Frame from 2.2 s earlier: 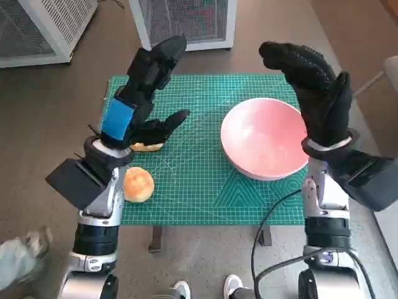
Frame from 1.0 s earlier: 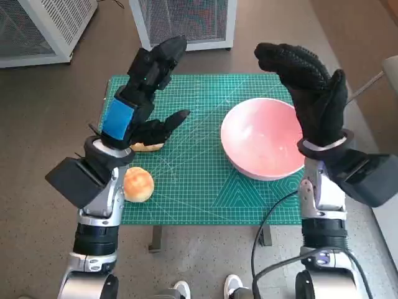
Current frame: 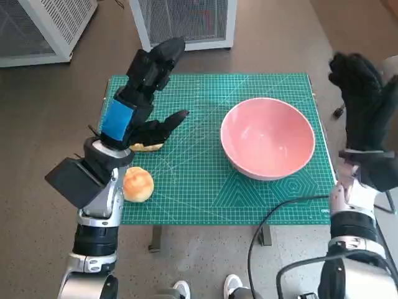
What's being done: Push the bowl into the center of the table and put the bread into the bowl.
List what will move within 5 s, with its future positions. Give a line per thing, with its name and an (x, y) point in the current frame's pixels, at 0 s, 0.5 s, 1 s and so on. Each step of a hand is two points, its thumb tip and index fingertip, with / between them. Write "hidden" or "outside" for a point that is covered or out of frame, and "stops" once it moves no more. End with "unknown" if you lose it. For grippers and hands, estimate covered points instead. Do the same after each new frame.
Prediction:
pink bowl: (267, 139) (267, 139) (267, 139) (262, 139) (238, 141) (227, 143) (216, 145) (206, 147) stops
hand on the left: (188, 111)/(183, 40) (188, 113)/(183, 40) (187, 114)/(182, 41) (184, 115)/(179, 43) (177, 115)/(170, 45) (170, 116)/(161, 47) (162, 117)/(151, 50) (155, 118)/(141, 52) (130, 120)/(119, 57) (126, 131)/(123, 65) (129, 142)/(133, 84)
hand on the right: (396, 77)/(336, 57) (397, 90)/(348, 80) (371, 107)/(332, 101) (339, 121)/(310, 118) (316, 116)/(288, 114) (309, 106)/(281, 104) (303, 96)/(274, 94) (296, 85)/(267, 85) (337, 52)/(287, 34) (356, 71)/(263, 44) (354, 74)/(262, 47)

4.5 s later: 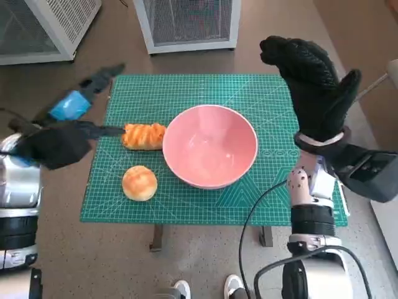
long ridged bread: (141, 138) (141, 138) (141, 138) (141, 138) (141, 138) (143, 129) (145, 114) (147, 99) (168, 108) (197, 141) (208, 162)
hand on the left: (126, 131)/(123, 65) (129, 142)/(133, 84) (134, 149)/(144, 97) (140, 156)/(153, 111) (143, 157)/(157, 120) (144, 147)/(159, 111) (146, 132)/(161, 95) (148, 117)/(163, 79) (167, 124)/(186, 87) (189, 149)/(217, 112) (189, 164)/(215, 116)
hand on the right: (356, 71)/(263, 44) (354, 74)/(262, 47) (353, 73)/(261, 48) (353, 73)/(261, 49) (353, 73)/(261, 50) (353, 74)/(261, 51) (353, 75)/(261, 52) (353, 76)/(261, 52) (354, 77)/(261, 54) (354, 79)/(261, 57) (354, 81)/(261, 59)

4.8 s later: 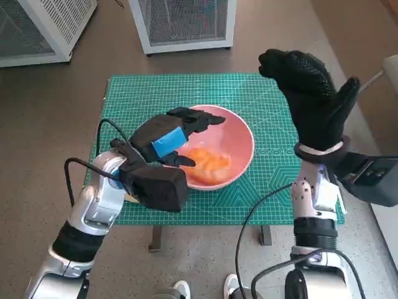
long ridged bread: (206, 164) (211, 159) (215, 154) (216, 154) (217, 153) (217, 152) stops
round bread bun: (137, 184) (137, 184) (137, 184) (137, 184) (137, 184) (137, 184) (137, 184) (137, 184) (137, 181) (142, 174) (163, 151)
hand on the left: (195, 164)/(225, 120) (179, 165)/(201, 111) (164, 166)/(178, 102) (145, 188)/(162, 126) (126, 209)/(146, 149) (131, 208)/(150, 153) (135, 207)/(154, 157) (140, 205)/(157, 159) (141, 198)/(158, 161) (143, 191)/(162, 162) (164, 169)/(184, 139)
hand on the right: (354, 79)/(261, 57) (353, 84)/(260, 61) (352, 89)/(259, 65) (350, 91)/(258, 68) (348, 92)/(257, 70) (347, 91)/(257, 71) (346, 91)/(256, 72) (345, 90)/(254, 73) (342, 91)/(253, 74) stops

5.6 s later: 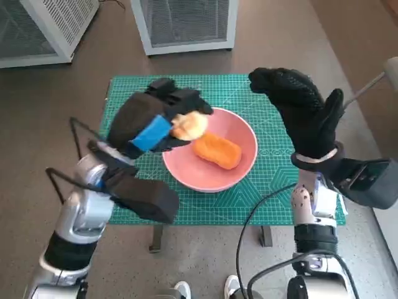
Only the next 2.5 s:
long ridged bread: (216, 149) (216, 149) (216, 151) (214, 157) stops
round bread bun: (188, 125) (204, 130) (208, 141) (203, 166) stops
hand on the left: (190, 142)/(211, 112) (204, 148)/(230, 115) (207, 152)/(233, 107) (206, 135)/(211, 71) (187, 107)/(176, 34) (169, 107)/(159, 46)
hand on the right: (338, 91)/(251, 75) (344, 91)/(256, 75) (351, 91)/(262, 73) (357, 88)/(267, 69) (359, 81)/(271, 58) (348, 74)/(267, 49)

